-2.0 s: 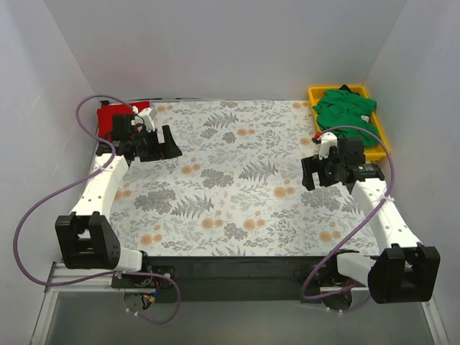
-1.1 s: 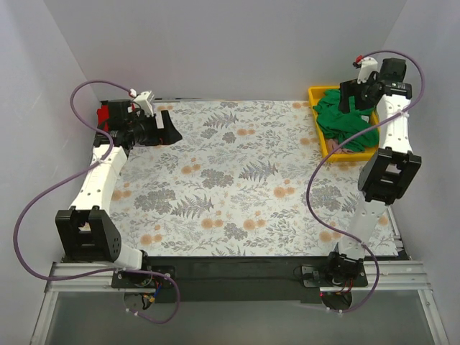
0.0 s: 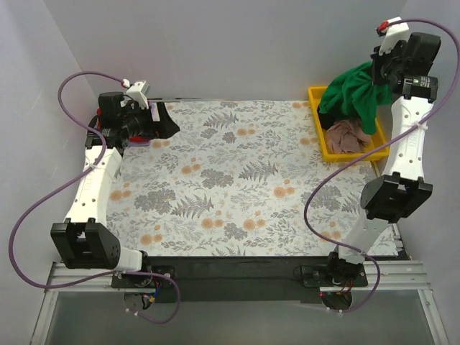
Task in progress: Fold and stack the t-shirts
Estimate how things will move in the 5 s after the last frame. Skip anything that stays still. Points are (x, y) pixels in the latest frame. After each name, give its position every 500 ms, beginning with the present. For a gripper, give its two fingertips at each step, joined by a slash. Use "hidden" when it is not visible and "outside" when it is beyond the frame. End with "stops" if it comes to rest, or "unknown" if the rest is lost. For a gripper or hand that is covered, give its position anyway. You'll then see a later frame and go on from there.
green t-shirt: (355, 95) (332, 82) (273, 168) (270, 179) (262, 178) (242, 176) (239, 182) (238, 182) (237, 184) (235, 195) (242, 216)
robot's left gripper: (159, 128)/(179, 128) (159, 126)/(179, 125) (163, 130)/(182, 133) (200, 207)/(211, 219) (210, 204)/(211, 205) (170, 163)/(171, 163) (171, 167)/(179, 168) (172, 167)/(181, 167) (173, 168)/(181, 168) (174, 168)/(180, 168) (174, 173)/(176, 173)
robot's right gripper: (372, 70)/(372, 70) (365, 33)/(365, 33) (319, 102)/(339, 92) (302, 172)/(314, 162) (313, 185)/(318, 181) (270, 220)/(271, 216) (263, 168)/(266, 163) (271, 163)/(275, 159) (264, 169)/(264, 169) (244, 201)/(244, 201) (261, 228)/(263, 221)

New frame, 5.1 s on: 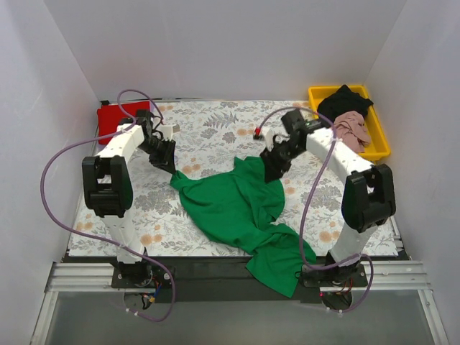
green t-shirt: (243, 219) (243, 219) (243, 219) (244, 218) (249, 209) (261, 204) (262, 202) (263, 200) (265, 199) (267, 198) (268, 194)
robot's left gripper: (173, 172)/(176, 172) (172, 172)/(178, 172) (171, 172)/(178, 172) (170, 174)/(177, 174) (170, 173)/(177, 173) (175, 165)/(183, 165) (206, 168)/(214, 169) (218, 143)/(223, 152) (224, 147)/(226, 158) (229, 159)/(229, 161) (220, 149)/(220, 150)
robot's right gripper: (264, 183)/(268, 177) (268, 161)/(273, 157) (260, 160)/(266, 157) (259, 166)/(259, 166) (293, 127)/(293, 127) (302, 135)/(302, 135) (307, 123)/(307, 123) (303, 127)/(303, 127) (307, 120)/(307, 120) (311, 115)/(311, 115) (317, 113)/(317, 113)

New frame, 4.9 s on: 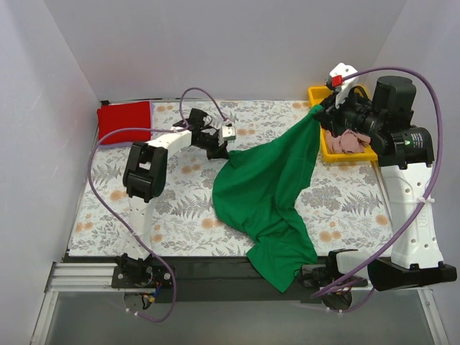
green t-shirt: (268, 196) (265, 187) (269, 200) (270, 203) (270, 203) (270, 203) (261, 178) (253, 126) (245, 118) (236, 138) (260, 72)
robot's left gripper: (228, 157)/(229, 158) (198, 127)/(199, 128) (192, 197)/(192, 197) (189, 188)/(192, 195) (191, 188)/(192, 199) (194, 191)/(195, 204) (181, 143)/(182, 144) (136, 77)/(137, 78) (79, 75)/(82, 75) (116, 71)/(118, 71) (141, 15)/(143, 15)
robot's right gripper: (314, 114)/(314, 114) (325, 110)/(325, 110) (322, 131)/(322, 131) (324, 128)/(324, 128) (325, 130)/(325, 130) (324, 131)/(324, 131) (327, 115)/(327, 115) (364, 56)/(364, 56) (425, 52)/(425, 52) (370, 48)/(370, 48) (350, 7)/(350, 7)

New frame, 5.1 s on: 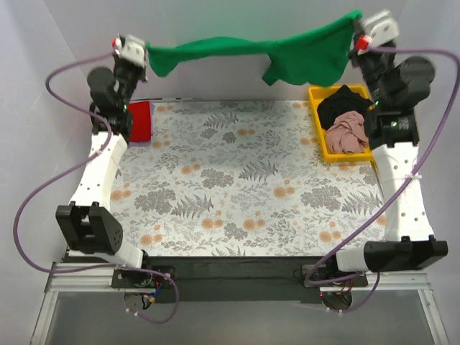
green t-shirt: (267, 52) (246, 125) (239, 147) (236, 159) (236, 162) (236, 162) (236, 162) (236, 163) (236, 164) (236, 164) (233, 179)
robot's left gripper: (144, 45)/(145, 46) (172, 139)/(173, 140) (166, 164)/(166, 166) (165, 211)/(165, 229) (170, 183)/(177, 195) (170, 182)/(178, 194) (170, 182)/(178, 194) (170, 183)/(178, 196) (170, 183)/(175, 187) (167, 193)/(168, 194) (157, 201)/(159, 202)
robot's right gripper: (353, 20)/(353, 20) (306, 137)/(306, 137) (313, 156)/(313, 156) (314, 220)/(311, 203) (290, 191)/(292, 184) (282, 196)/(286, 189) (281, 196)/(281, 196) (275, 219)/(275, 219) (280, 194)/(281, 191) (299, 215)/(300, 213) (298, 246)/(298, 243)

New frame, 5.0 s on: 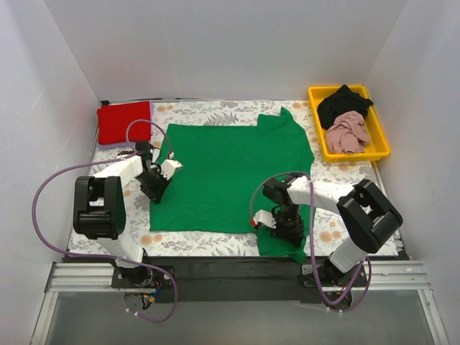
green t-shirt: (233, 180) (231, 185) (232, 188) stops
robot's left gripper: (157, 201)/(159, 202) (157, 200)/(159, 201) (159, 208)/(161, 209) (161, 172)/(172, 180) (161, 100)/(179, 108) (161, 118)/(176, 121) (161, 126)/(176, 128) (160, 128)/(175, 130) (159, 133)/(169, 137) (164, 134)/(168, 137) (167, 136)/(167, 136)
robot's right gripper: (298, 246)/(298, 243) (301, 205)/(303, 202) (304, 210)/(306, 207) (291, 165)/(296, 158) (283, 109)/(299, 93) (286, 132)/(297, 124) (289, 131)/(296, 126) (289, 133)/(294, 130) (289, 132)/(289, 132) stops

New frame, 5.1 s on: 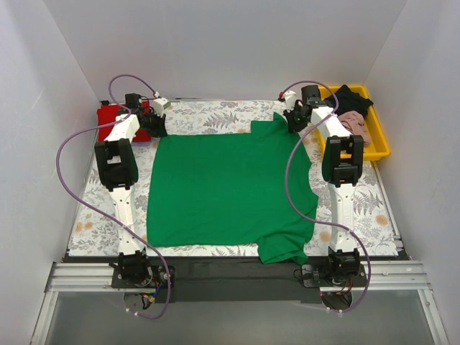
green t-shirt: (232, 190) (232, 189) (232, 192) (231, 198) (231, 202) stops
robot's left gripper: (166, 134)/(167, 135) (161, 130)/(162, 131) (154, 137)/(155, 138) (153, 146)/(154, 147) (154, 162)/(155, 163) (155, 170)/(155, 171) (154, 174)/(155, 174) (152, 168)/(153, 169) (157, 165)/(161, 172) (227, 139)/(234, 145) (241, 148)/(250, 150)
robot's right gripper: (290, 131)/(290, 131) (294, 123)/(294, 123) (298, 133)/(298, 133) (300, 143)/(300, 143) (299, 162)/(299, 162) (299, 167)/(299, 167) (298, 167)/(298, 167) (298, 165)/(298, 165) (295, 176)/(300, 172) (295, 152)/(302, 149) (291, 151)/(298, 149)

